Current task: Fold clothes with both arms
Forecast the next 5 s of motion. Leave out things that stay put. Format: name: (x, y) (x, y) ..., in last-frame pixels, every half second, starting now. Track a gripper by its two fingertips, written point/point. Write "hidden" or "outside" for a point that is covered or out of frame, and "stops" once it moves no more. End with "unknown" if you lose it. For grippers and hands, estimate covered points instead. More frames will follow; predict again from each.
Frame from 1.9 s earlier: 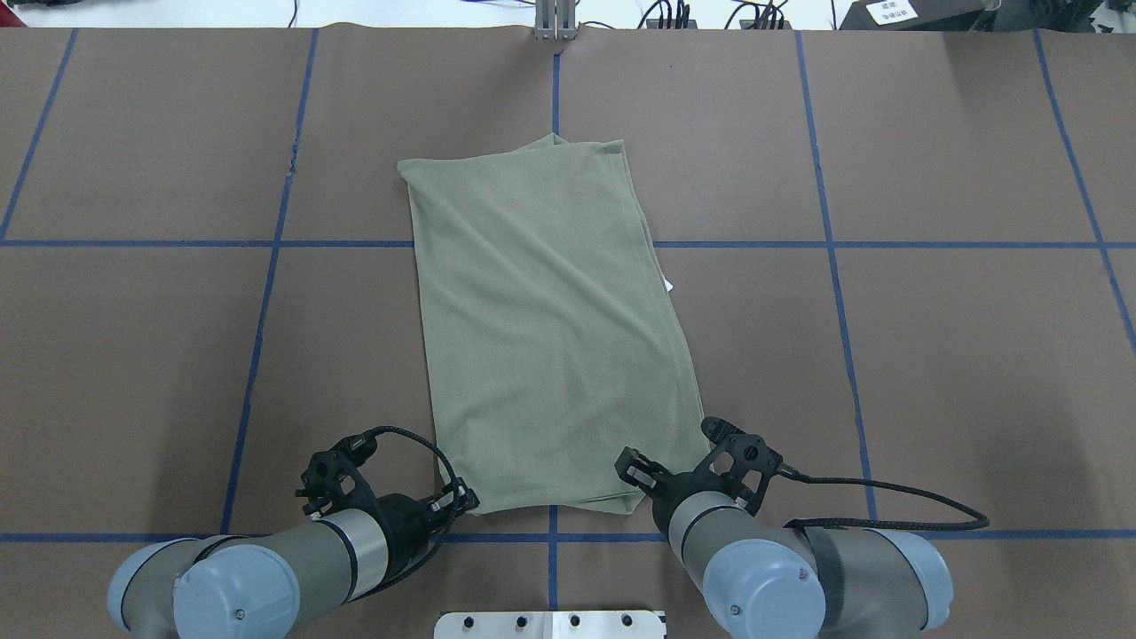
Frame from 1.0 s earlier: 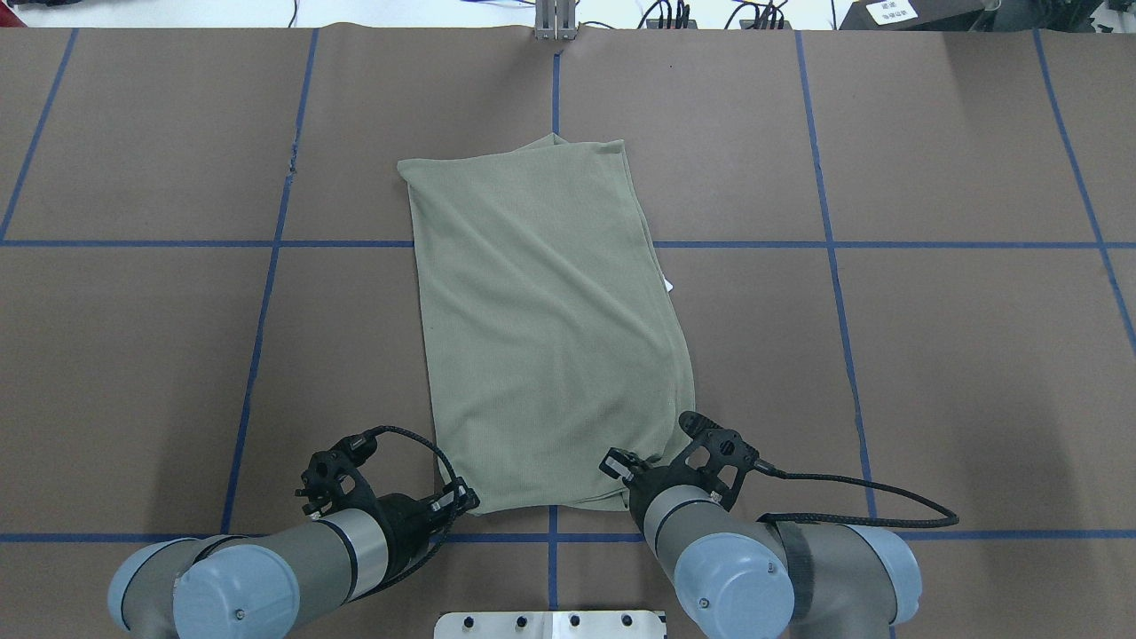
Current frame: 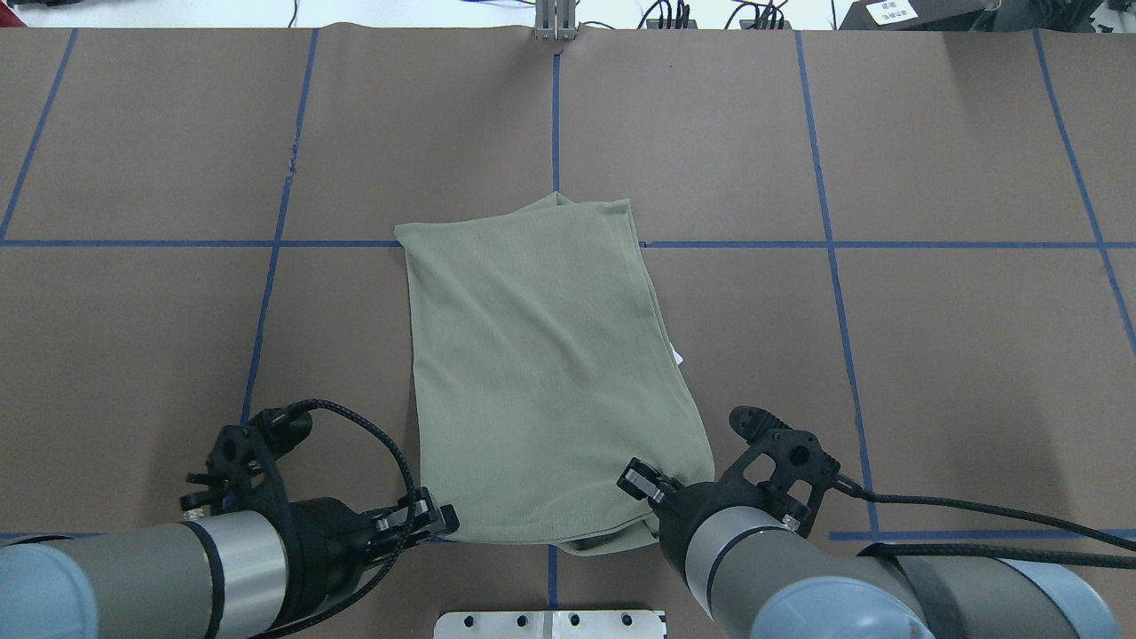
olive green shirt: (543, 380) (539, 399) (534, 367) (533, 357) (523, 337) (521, 328) (517, 319) stops
robot's left gripper: (450, 516)/(453, 514) (448, 497)/(451, 495) (456, 371)/(459, 369) (420, 301)/(423, 300) (400, 264)/(402, 263) (414, 243)/(417, 243) (403, 231)/(410, 230) (384, 231)/(433, 230) (368, 231)/(429, 232) stops
robot's right gripper: (650, 480)/(654, 482) (644, 457)/(648, 459) (617, 343)/(619, 344) (603, 300)/(606, 302) (593, 270)/(595, 271) (594, 257)/(596, 259) (584, 251)/(595, 257) (559, 228)/(617, 248) (527, 287)/(591, 302) (551, 289)/(612, 297) (618, 192)/(677, 201)

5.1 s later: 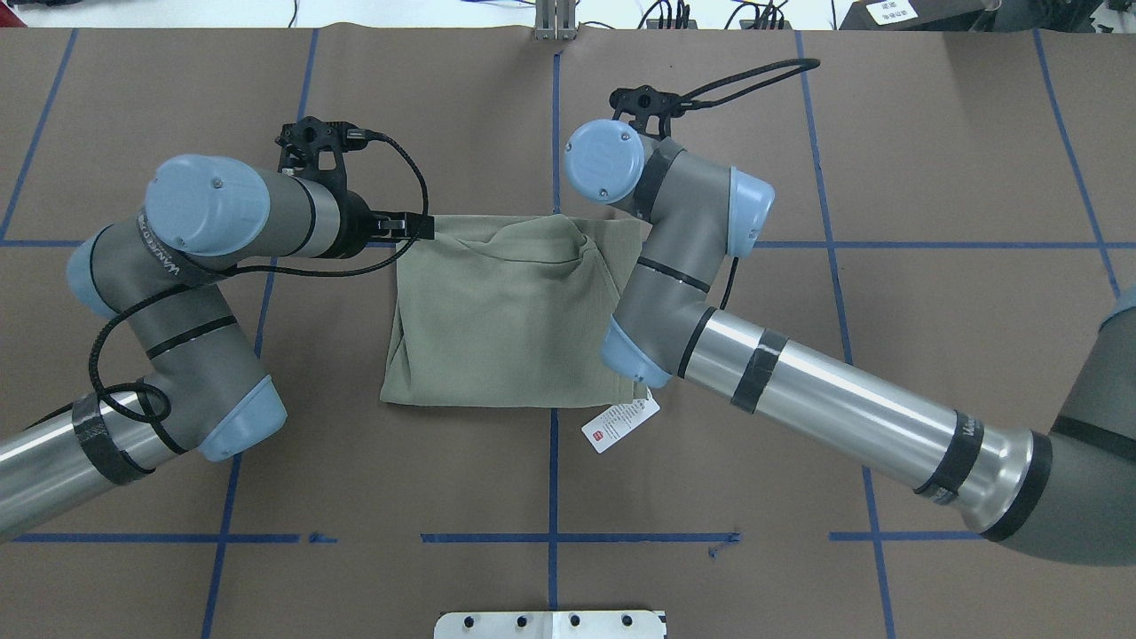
robot's left gripper: (367, 231)/(428, 232) (367, 240)/(428, 240) (383, 264)/(445, 268) (381, 216)/(442, 219) (323, 149)/(385, 155) (265, 120)/(334, 137) (54, 79)/(129, 114) outside outside outside outside
robot's right gripper: (624, 181)/(683, 189) (599, 141)/(661, 152) (583, 143)/(647, 154) (585, 143)/(648, 154) (590, 149)/(654, 157) (687, 133)/(754, 128) (912, 97)/(984, 76) outside outside outside outside

